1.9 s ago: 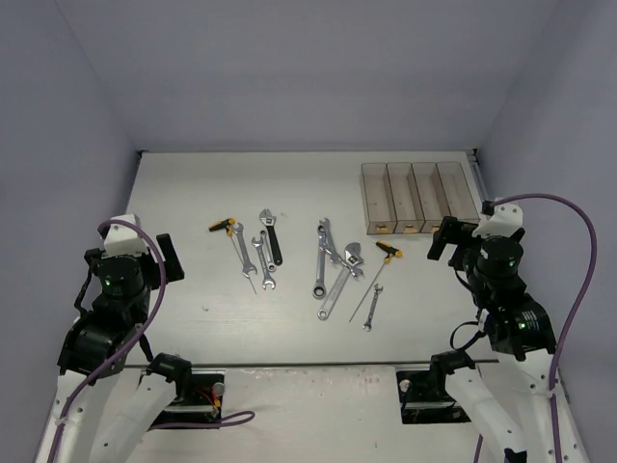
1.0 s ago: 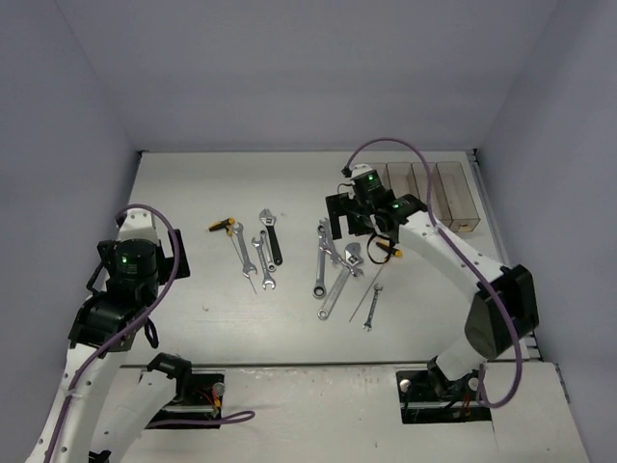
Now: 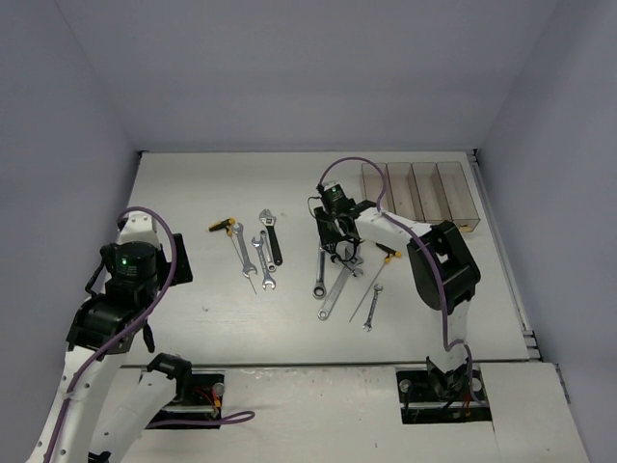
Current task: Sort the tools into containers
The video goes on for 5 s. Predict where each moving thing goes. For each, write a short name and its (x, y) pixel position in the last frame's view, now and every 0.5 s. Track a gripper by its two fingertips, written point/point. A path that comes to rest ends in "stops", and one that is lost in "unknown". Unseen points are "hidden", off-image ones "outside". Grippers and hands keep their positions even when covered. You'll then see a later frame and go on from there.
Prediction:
silver open-end wrench: (331, 240) (331, 240) (332, 237) (437, 154) (448, 183) (454, 202) stops
silver open-end wrench: (341, 260) (341, 260) (341, 260) (341, 260) (341, 260) (341, 260) (341, 260) (341, 260) (341, 259) (350, 224) (445, 184)
robot's left gripper: (137, 266)/(182, 259) (141, 269)/(185, 261) (143, 271)/(187, 263) (151, 272)/(194, 264) (159, 272)/(201, 266) (161, 272)/(203, 266) (159, 264)/(202, 258) (159, 263)/(202, 258) (157, 268)/(200, 264) (157, 271)/(200, 266) (164, 272)/(205, 267)
robot's right gripper: (324, 241)/(335, 238) (326, 238)/(333, 237) (330, 233)/(335, 232) (444, 154)/(450, 155) (450, 196)/(455, 196) (444, 189)/(466, 189) (330, 184)/(354, 170) (319, 263)/(339, 247) (329, 265)/(338, 257) (340, 244)/(344, 242) (451, 162)/(456, 161)

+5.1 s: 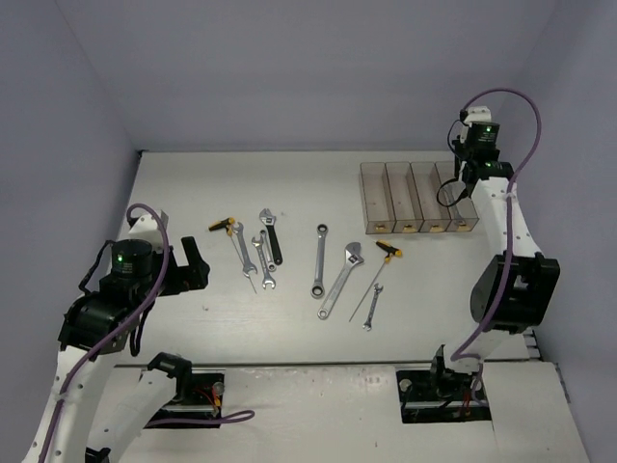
silver open-end wrench: (459, 178) (458, 192) hidden hidden (455, 206) stops
small silver open-end wrench: (373, 308) (373, 308) (373, 308) (373, 308) (373, 308) (373, 308) (373, 308) (373, 308) (370, 306) (389, 275) (447, 171)
robot's left gripper: (166, 272)/(208, 266) (177, 272)/(217, 267) (182, 268)/(222, 264) (180, 261)/(221, 256) (183, 262)/(222, 258) (186, 264)/(225, 260) (186, 264)/(226, 260) (187, 264)/(226, 261) (187, 265)/(226, 262) (190, 264)/(229, 263) (192, 261)/(231, 261)
robot's right gripper: (464, 168)/(469, 167) (462, 183)/(467, 183) (448, 193)/(461, 192) (416, 189)/(440, 196) (361, 284)/(383, 290) (363, 298)/(378, 304) (365, 295)/(381, 301) (372, 303)/(382, 306) (370, 301)/(374, 302) (380, 262)/(384, 263) (457, 167)/(461, 166)

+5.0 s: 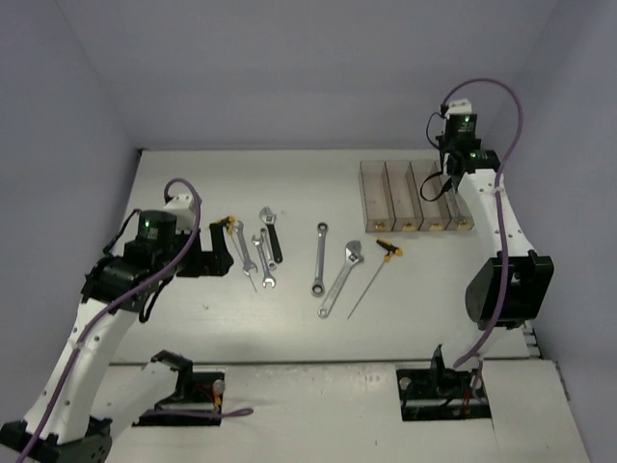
small silver open-end wrench: (447, 171) (449, 195) (449, 205) hidden hidden hidden hidden hidden hidden hidden (449, 205)
large silver open-end wrench: (244, 250) (244, 250) (244, 250) (244, 250) (244, 250) (244, 250) (244, 250) (244, 250) (244, 253) (263, 234) (282, 218)
robot's left gripper: (192, 261)/(231, 261) (181, 258)/(222, 255) (188, 258)/(228, 253) (221, 247)/(244, 242) (237, 241)/(250, 238) (238, 243)/(248, 240) (237, 244)/(247, 241) (237, 247)/(244, 245) (240, 249)/(244, 248) (252, 232)/(256, 230) (279, 210)/(283, 208)
robot's right gripper: (457, 167)/(461, 166) (457, 200)/(461, 199) (448, 186)/(467, 183) (423, 182)/(445, 184) (413, 214)/(436, 216) (409, 224)/(431, 226) (407, 225)/(429, 228) (405, 226)/(427, 229) (394, 227)/(415, 229) (329, 227)/(348, 224) (287, 223)/(305, 219)

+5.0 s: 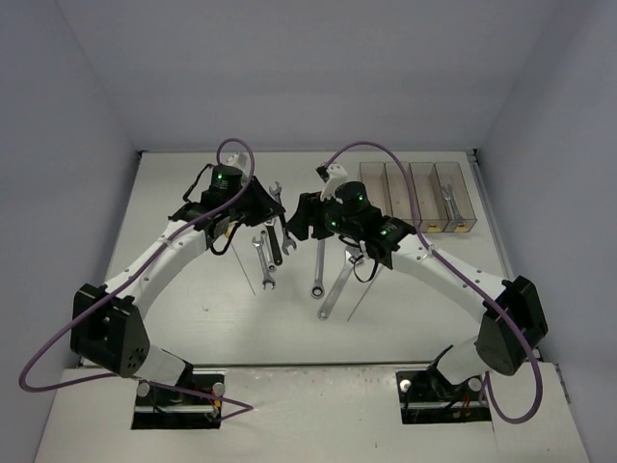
large silver open-end wrench: (282, 218) (287, 216) (288, 214) (370, 192) (437, 194) (448, 193) (449, 196) (448, 198) hidden hidden (448, 198)
robot's left gripper: (279, 211)/(282, 209) (284, 210)/(287, 208) (285, 208)/(289, 206) (249, 211)/(281, 200) (215, 246)/(251, 239) (216, 249)/(252, 242) (224, 256)/(259, 250) (240, 256)/(265, 251) (249, 263)/(265, 258) (257, 261)/(264, 258) (257, 264)/(262, 263)
robot's right gripper: (288, 224)/(306, 219) (281, 223)/(296, 219) (287, 219)/(290, 218) (353, 199)/(357, 198) (459, 190)/(463, 189) (462, 193)/(466, 193) (448, 196)/(462, 194) (459, 153)/(481, 156) (420, 189)/(443, 193) (415, 190)/(438, 193) (364, 208)/(385, 206)

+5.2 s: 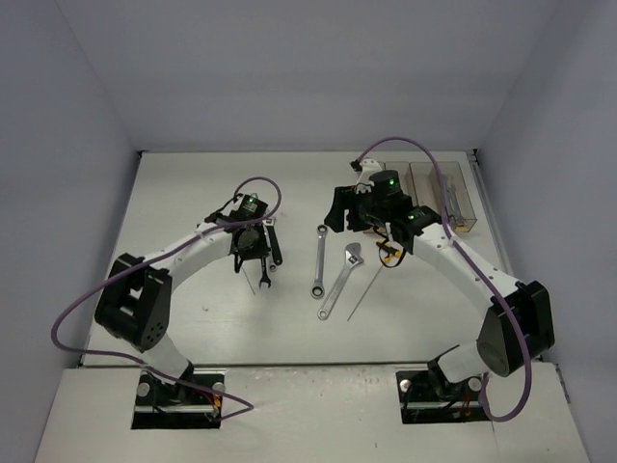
shiny open-end wrench: (263, 260) (270, 251) (276, 244) (300, 232) (379, 195) (443, 173) (447, 191) hidden hidden (455, 204) (455, 204)
robot's left gripper: (261, 256)/(265, 255) (272, 240)/(277, 240) (276, 237)/(280, 237) (274, 234)/(289, 233) (244, 247)/(276, 242) (233, 251)/(266, 246) (227, 254)/(261, 248) (217, 256)/(252, 254) (204, 261)/(240, 260) (234, 254)/(256, 252) (274, 248)/(288, 245)
robot's right gripper: (326, 220)/(346, 217) (281, 214)/(303, 212) (271, 222)/(286, 220) (279, 217)/(282, 216) (401, 168)/(405, 167) (460, 170)/(464, 169) (448, 182)/(461, 180) (443, 160)/(467, 164) (355, 234)/(382, 239) (329, 246)/(356, 246) (347, 244)/(376, 243)

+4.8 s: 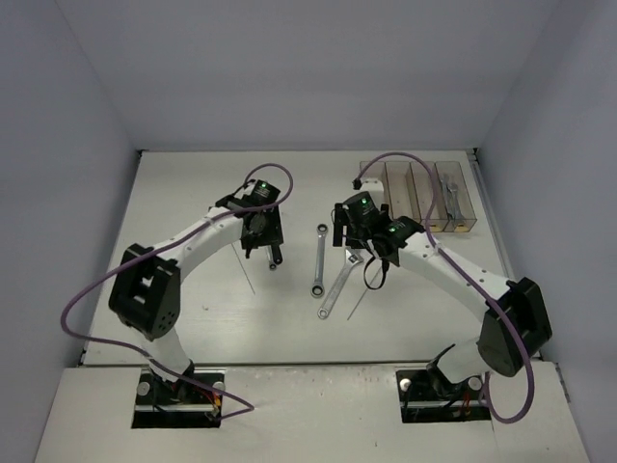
black-handled adjustable wrench: (272, 236) (272, 236) (272, 236) (272, 236) (272, 236) (272, 236) (272, 236) (275, 238) (279, 255) (282, 255) (284, 254)
robot's left gripper: (258, 247)/(276, 244) (276, 242)/(289, 240) (272, 242)/(286, 239) (270, 241)/(286, 239) (264, 240)/(279, 237) (266, 240)/(279, 237) (268, 241)/(281, 238) (273, 243)/(279, 242) (275, 259)/(281, 259) (279, 259)/(285, 259) (283, 259)/(289, 258)
robot's right gripper: (338, 237)/(366, 237) (350, 250)/(379, 249) (351, 254)/(379, 253) (351, 255)/(379, 253) (350, 256)/(378, 254) (350, 258)/(378, 257) (351, 261)/(379, 259) (349, 261)/(377, 259) (329, 246)/(354, 246) (310, 243)/(333, 246) (291, 242)/(310, 249)

